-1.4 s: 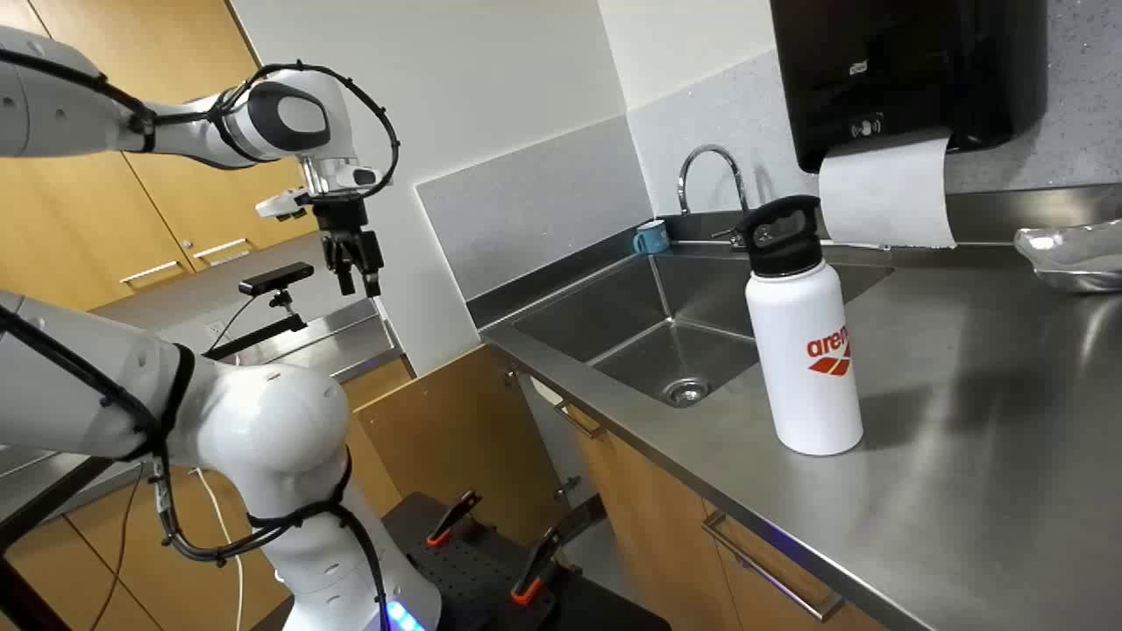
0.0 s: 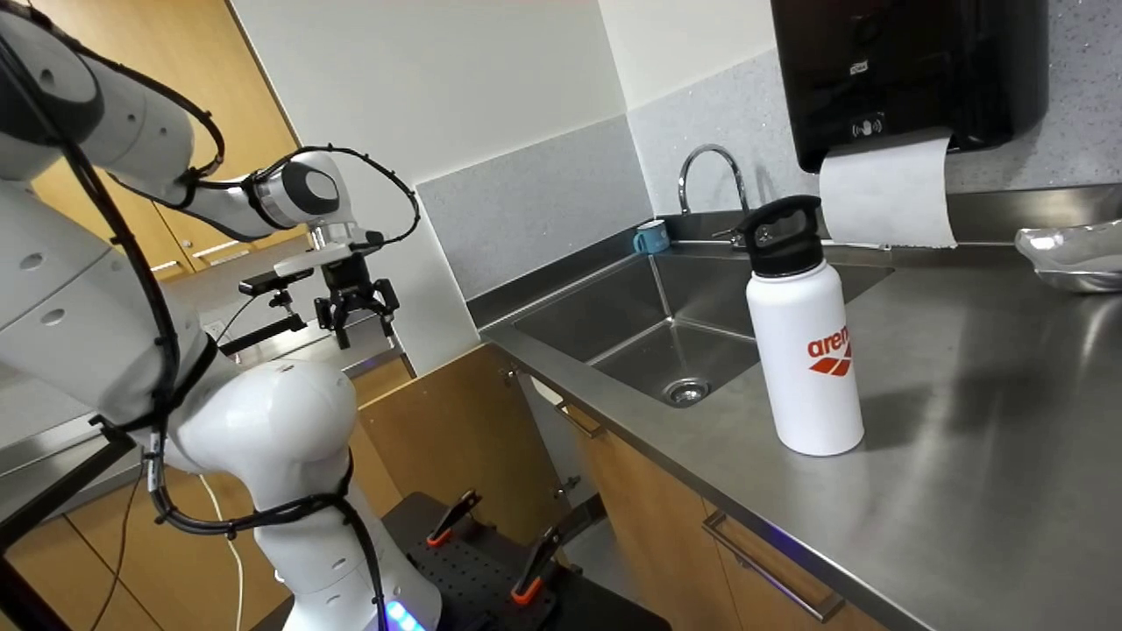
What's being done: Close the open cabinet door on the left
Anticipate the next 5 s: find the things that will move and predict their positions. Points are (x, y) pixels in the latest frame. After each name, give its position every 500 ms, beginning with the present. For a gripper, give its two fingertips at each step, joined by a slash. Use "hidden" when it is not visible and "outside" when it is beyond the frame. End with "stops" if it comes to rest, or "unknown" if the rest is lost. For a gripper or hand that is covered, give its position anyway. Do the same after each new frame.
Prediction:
black two-finger gripper: (344, 347)/(389, 335) (354, 344)/(399, 332) (373, 356)/(414, 338) (363, 364)/(403, 346) (353, 373)/(394, 354) (347, 384)/(387, 364) (344, 394)/(384, 374) (347, 403)/(386, 383) (351, 408)/(389, 389) (354, 410)/(392, 391) (367, 408)/(406, 389)

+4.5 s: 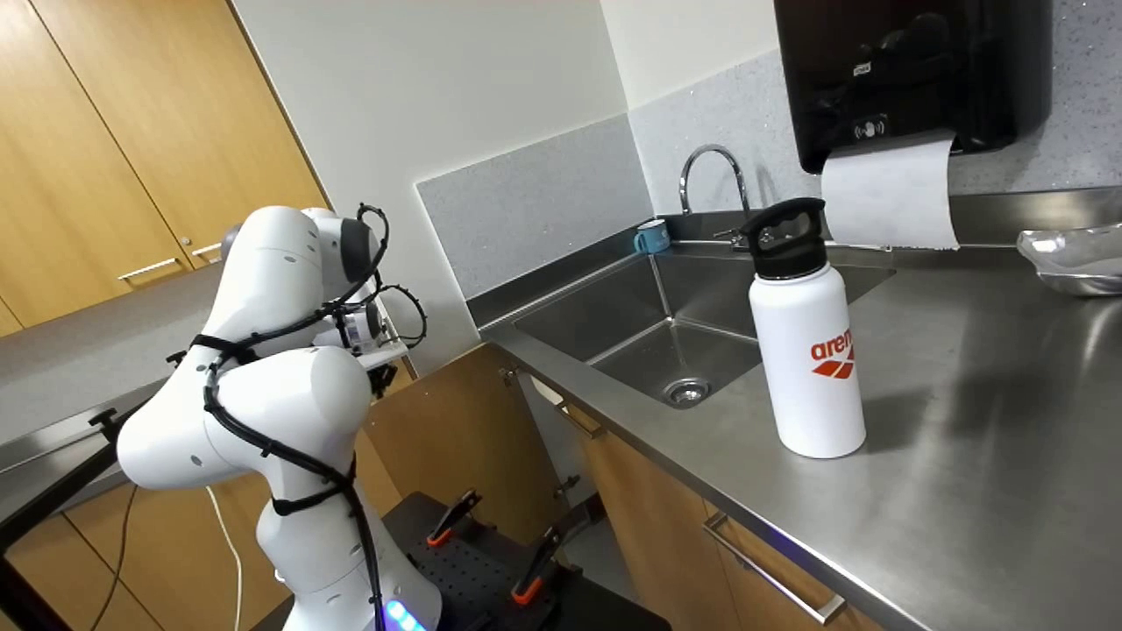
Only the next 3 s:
wooden cabinet door: (470, 461) (473, 464) (480, 468) (494, 470) (513, 468) (533, 464) (553, 459)
black two-finger gripper: (354, 410)/(393, 391) (368, 408)/(407, 389) (386, 407)/(419, 390) (413, 406)/(434, 395) (444, 399)/(457, 394) (472, 389)/(483, 389) (499, 379)/(509, 384)

